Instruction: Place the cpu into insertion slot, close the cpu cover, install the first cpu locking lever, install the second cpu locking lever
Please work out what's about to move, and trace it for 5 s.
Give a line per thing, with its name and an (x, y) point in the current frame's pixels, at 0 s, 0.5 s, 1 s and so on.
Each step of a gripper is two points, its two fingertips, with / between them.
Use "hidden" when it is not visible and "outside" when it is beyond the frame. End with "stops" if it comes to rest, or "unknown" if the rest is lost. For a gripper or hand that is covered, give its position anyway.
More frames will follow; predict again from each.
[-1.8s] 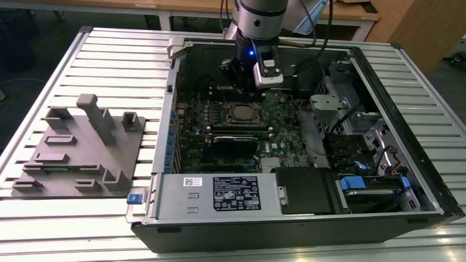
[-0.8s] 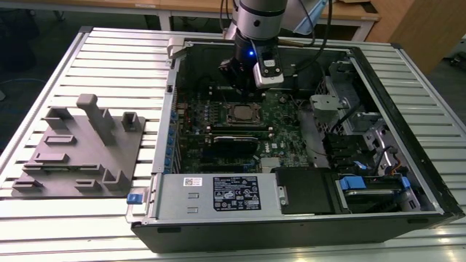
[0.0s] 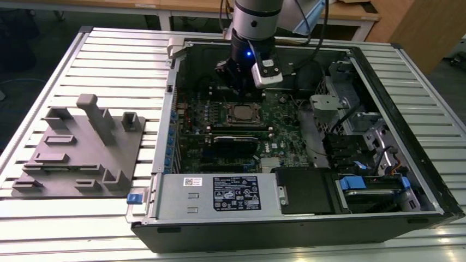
gripper: (241, 108)/(240, 108) (241, 108)/(240, 108) (240, 108)/(240, 108) (240, 108)/(239, 108) (239, 108)/(239, 108) (239, 108)/(239, 108) (239, 108)/(239, 108) (239, 108)/(239, 108) (238, 108)/(238, 108) (232, 108)/(232, 108) (230, 108)/(230, 108)

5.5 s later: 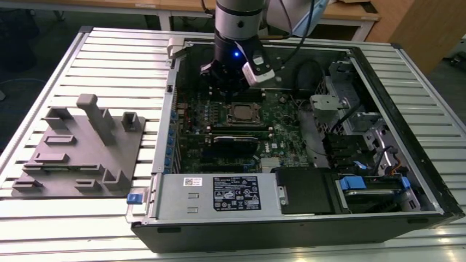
gripper: (228, 108)/(228, 108) (227, 108)/(227, 108) (227, 108)/(227, 108) (227, 108)/(227, 108) (225, 108)/(225, 108) (221, 108)/(221, 108) (218, 108)/(217, 108) stops

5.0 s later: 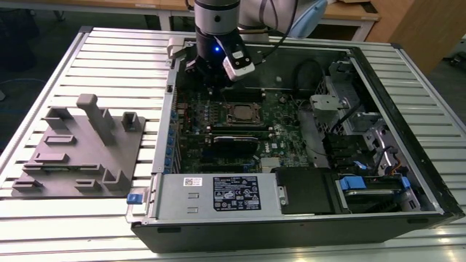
gripper: (217, 104)/(216, 104) (217, 104)/(216, 104) (216, 104)/(216, 104) (216, 104)/(216, 104) (216, 103)/(216, 103) (215, 100)/(215, 100) (215, 99)/(215, 99) (215, 97)/(214, 97) stops

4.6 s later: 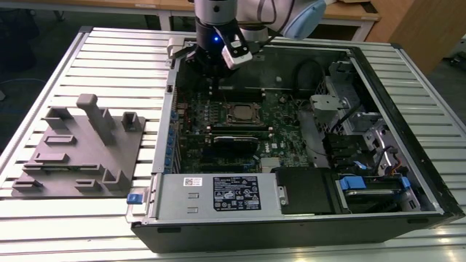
gripper: (216, 95)/(215, 95) (217, 95)/(217, 95) (219, 95)/(218, 95) (219, 95)/(219, 95) (220, 95)/(219, 95) (220, 95)/(220, 95) (221, 95)/(221, 95) (222, 95)/(222, 95) stops

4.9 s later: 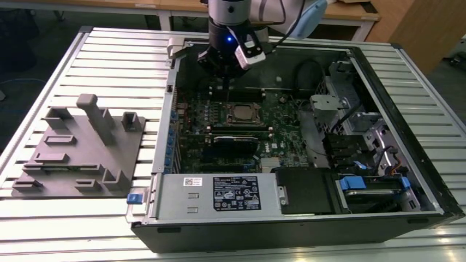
metal cpu locking lever: (229, 95) (233, 96) (237, 96) stops

